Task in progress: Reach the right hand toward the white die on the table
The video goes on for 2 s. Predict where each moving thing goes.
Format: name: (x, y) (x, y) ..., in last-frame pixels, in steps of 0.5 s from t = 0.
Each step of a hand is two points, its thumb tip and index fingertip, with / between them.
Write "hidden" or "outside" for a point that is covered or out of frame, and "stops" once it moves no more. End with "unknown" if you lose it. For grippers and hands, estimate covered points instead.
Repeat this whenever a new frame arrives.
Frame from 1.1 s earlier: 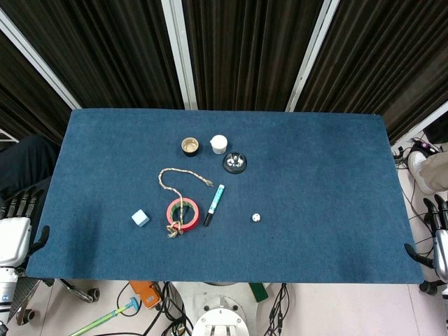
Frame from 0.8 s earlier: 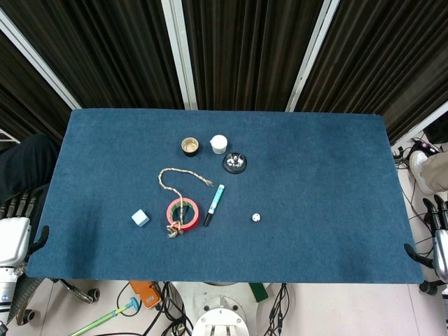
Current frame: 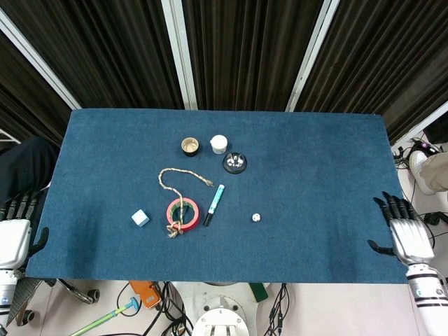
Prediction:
right robot hand: (370, 242)/(375, 200) (295, 225)/(288, 200) (265, 225)/(257, 206) (259, 221)/(255, 209) (257, 218)/(254, 207)

